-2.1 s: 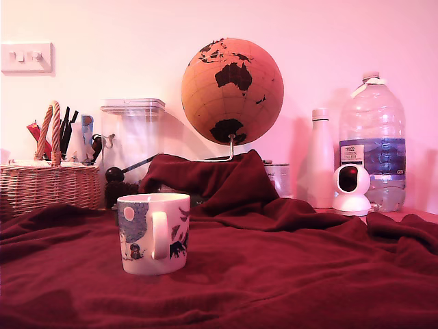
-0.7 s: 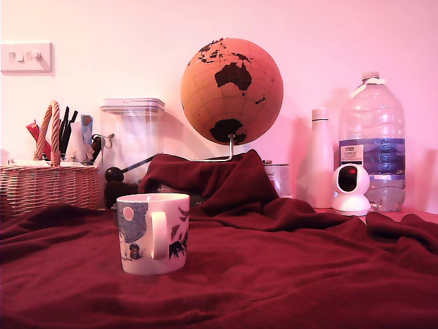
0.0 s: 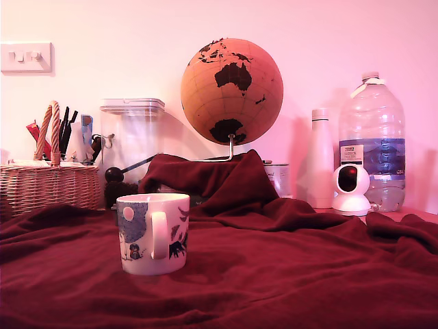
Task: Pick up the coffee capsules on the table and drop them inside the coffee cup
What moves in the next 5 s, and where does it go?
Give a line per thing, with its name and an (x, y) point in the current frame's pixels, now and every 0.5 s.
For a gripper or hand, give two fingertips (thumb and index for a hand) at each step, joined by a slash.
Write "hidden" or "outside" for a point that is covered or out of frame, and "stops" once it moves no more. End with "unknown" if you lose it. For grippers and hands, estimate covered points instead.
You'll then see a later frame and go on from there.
gripper: outside outside/(16, 137) outside/(35, 156) (20, 170)/(52, 165) (27, 200)/(58, 195) (46, 204)/(76, 200) (62, 201)/(89, 197) (73, 208)/(99, 205) (90, 203)/(115, 200) (100, 197)/(123, 195) (106, 216)/(129, 214)

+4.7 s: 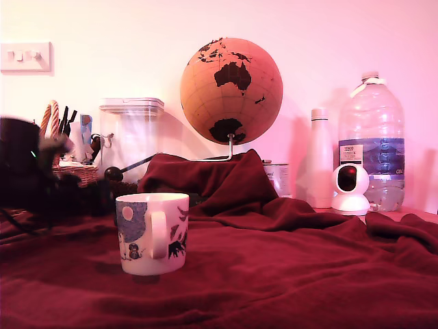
dark coffee capsule: (123, 217) (123, 217) (123, 217) (123, 217) (123, 217) (123, 217) (123, 217) (126, 211) (133, 203) (126, 180) (113, 148)
gripper: (103, 206)/(126, 204) (104, 220)/(129, 218) (109, 211)/(132, 209) (109, 221)/(128, 219) (109, 220)/(127, 217) (113, 221)/(124, 219) (115, 222)/(126, 221) (119, 224)/(129, 223) (127, 213)/(137, 213) (123, 199)/(134, 198) (114, 166)/(124, 165)

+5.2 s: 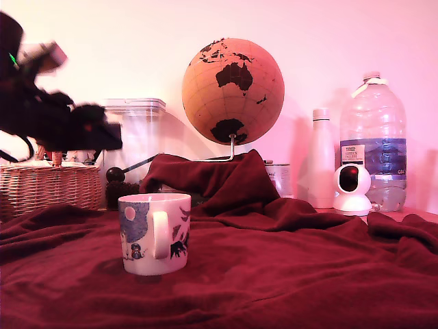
dark coffee capsule: (108, 136) (94, 128) (94, 134) (95, 140) (96, 146) (100, 158) (122, 142) (143, 139) (148, 163) (149, 173) hidden
gripper: (111, 148)/(121, 146) (97, 140)/(107, 138) (85, 147)/(96, 143) (91, 163)/(101, 158) (99, 163)/(109, 158) (100, 177)/(110, 172) (125, 155)/(136, 150) (142, 152)/(152, 149) (149, 179)/(159, 177) (142, 188)/(153, 185) (140, 188)/(155, 185)

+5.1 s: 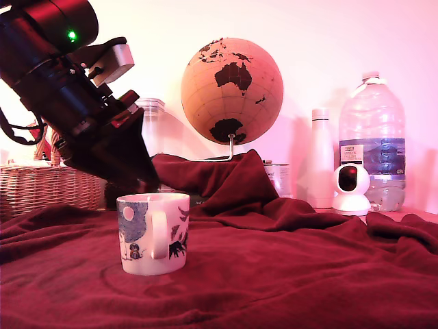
cream coffee capsule: hidden hidden hidden (185, 305) (88, 252) (68, 263) stops
human hand: outside outside outside (209, 317)/(161, 274) (113, 247)/(92, 209) outside outside outside outside outside outside
gripper: (139, 189)/(156, 185) (132, 190)/(164, 183) (142, 187)/(158, 183) (138, 176)/(138, 176) (79, 181)/(80, 181) (53, 164)/(53, 164) (46, 142)/(47, 141) (22, 168)/(36, 165) (10, 174)/(28, 177) (14, 173)/(24, 181) (43, 190)/(51, 196)

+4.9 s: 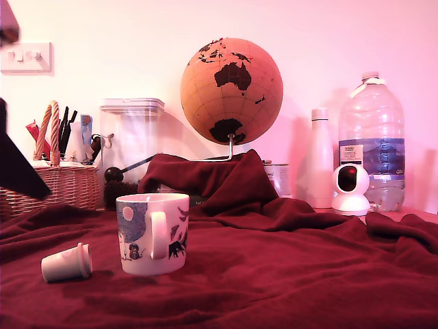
cream coffee capsule: (68, 263) (68, 263) (68, 263) (68, 263) (69, 262) (69, 249) (70, 219) (78, 148) (117, 125) (140, 140) (150, 140)
gripper: (40, 187)/(48, 194) (56, 212)/(65, 220) (57, 234)/(67, 243) (64, 255)/(72, 264) (64, 270)/(71, 280) (62, 275)/(66, 279) (64, 242)/(69, 244) (70, 164)/(74, 163) (108, 143)/(113, 141) (133, 153)/(141, 150) (148, 146)/(157, 142)

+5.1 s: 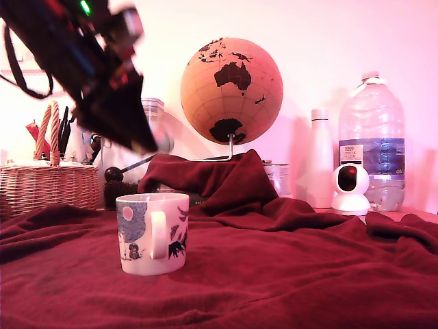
cream coffee capsule: (152, 139) (156, 170) (153, 174) hidden hidden hidden hidden hidden hidden hidden hidden
gripper: (146, 156)/(155, 153) (146, 183)/(154, 181) (144, 187)/(152, 185) (147, 184)/(158, 181) (138, 186)/(163, 181) (152, 180)/(160, 178) (170, 151)/(171, 151) (132, 111)/(132, 111) (63, 134)/(63, 134) (6, 173)/(7, 173) outside

